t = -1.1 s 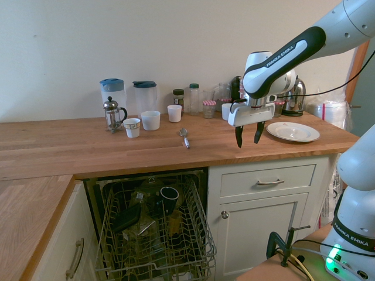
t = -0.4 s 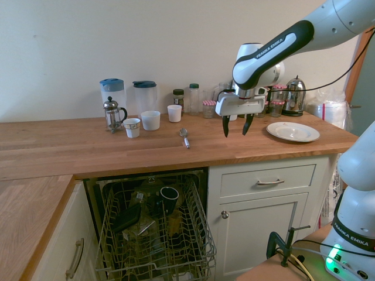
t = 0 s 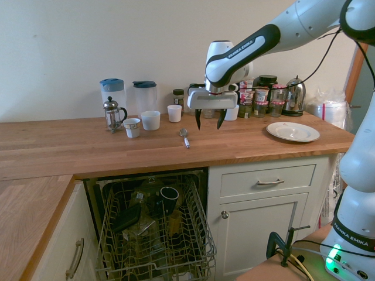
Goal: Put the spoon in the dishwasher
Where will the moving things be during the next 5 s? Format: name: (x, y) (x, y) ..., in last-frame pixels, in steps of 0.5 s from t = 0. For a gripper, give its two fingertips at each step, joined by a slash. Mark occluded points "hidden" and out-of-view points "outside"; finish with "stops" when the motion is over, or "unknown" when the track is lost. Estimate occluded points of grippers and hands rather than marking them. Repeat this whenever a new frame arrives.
metal spoon with white handle: (185, 138) (185, 138) (185, 138) (185, 138) (185, 138) (185, 138) (186, 136) (181, 125) (169, 157) (190, 198) (187, 214)
robot gripper with black fingers: (199, 129)/(218, 129) (180, 133)/(198, 133) (177, 138)/(194, 137) (178, 139)/(193, 138) (179, 139)/(191, 139) (182, 139)/(188, 139) (185, 138)/(188, 138) (180, 126)/(184, 126) (168, 159)/(172, 160) (188, 197)/(193, 197) (185, 213)/(190, 213)

